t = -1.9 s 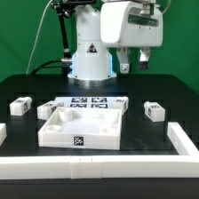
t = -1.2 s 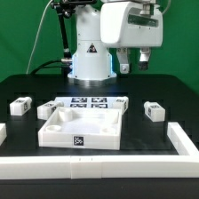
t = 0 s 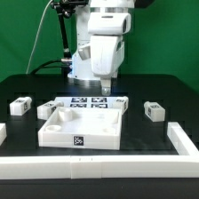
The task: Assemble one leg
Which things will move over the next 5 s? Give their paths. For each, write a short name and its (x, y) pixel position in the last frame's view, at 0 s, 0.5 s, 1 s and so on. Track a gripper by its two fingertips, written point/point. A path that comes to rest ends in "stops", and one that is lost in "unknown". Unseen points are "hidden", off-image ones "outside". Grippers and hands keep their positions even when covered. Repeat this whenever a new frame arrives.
white square tabletop: (82, 128) (82, 128) (82, 128) (81, 129) (80, 130) (84, 132) (95, 135) (104, 137) (126, 141) (134, 143) (135, 143)
gripper: (107, 92)/(112, 85) (96, 109)/(101, 100) (93, 119)/(99, 108) (94, 120)/(98, 112) (96, 116)/(96, 115) (95, 116)/(96, 115) (107, 120)/(107, 119) (108, 121)/(108, 120) (126, 124)/(126, 123) (138, 126)/(137, 125) (138, 129)/(136, 122)

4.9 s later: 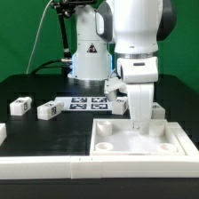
gripper: (138, 129)/(136, 122) (139, 132)/(136, 120) (141, 122)/(140, 112) (141, 115)/(141, 106) (135, 112)/(150, 105) (140, 109)/(165, 105) (140, 109)/(167, 105) (145, 106)/(171, 103) (142, 106)/(168, 103) (144, 111)/(169, 108) (144, 111)/(168, 108)

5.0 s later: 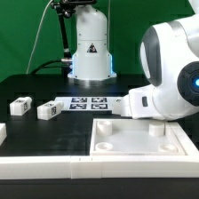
white table leg: hidden hidden (155, 104) (155, 89) (156, 87) (157, 86) (157, 90) (159, 96) (163, 103) (165, 110) (168, 119)
gripper: (144, 111)/(168, 108) (151, 110)/(161, 109) (149, 100)/(160, 99) (149, 86)/(160, 85) (149, 90)/(161, 88) (149, 88)/(162, 86) (150, 93)/(164, 91) (148, 97)/(162, 94) (154, 110)/(169, 107) (155, 113)/(170, 110) (160, 124)/(174, 121)

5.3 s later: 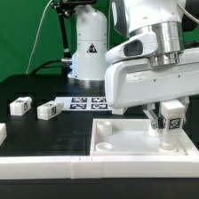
white table leg: (171, 123) (170, 125) (170, 127) (169, 129) stops
gripper: (162, 128)/(177, 125) (161, 134)/(176, 131) (156, 136)/(181, 130) (152, 136)/(185, 130) (153, 121)/(187, 115) (156, 120)/(188, 112) (154, 121)/(187, 112) (147, 120)/(184, 115) (156, 119)/(182, 115) (161, 118)/(177, 116) (162, 117)/(178, 119)

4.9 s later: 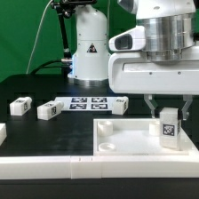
gripper: (162, 117)/(179, 118) (163, 116)/(175, 120) (160, 114)/(188, 121) (157, 118)/(196, 117) (156, 122)/(190, 116) (165, 120)/(181, 117) (164, 119)/(181, 119) (164, 118)/(180, 122) (166, 117)/(178, 122) (157, 115)/(193, 121) (160, 120)/(197, 117)

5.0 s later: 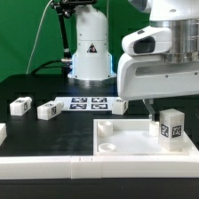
gripper: (160, 120)/(197, 117) (158, 122)/(192, 115) (167, 120)/(183, 117) (164, 119)/(181, 120) (165, 118)/(180, 121) (158, 118)/(196, 119) (162, 124)/(194, 116) (162, 125)/(185, 116) (167, 122)/(180, 119) (164, 121)/(182, 122) (164, 120)/(181, 122)

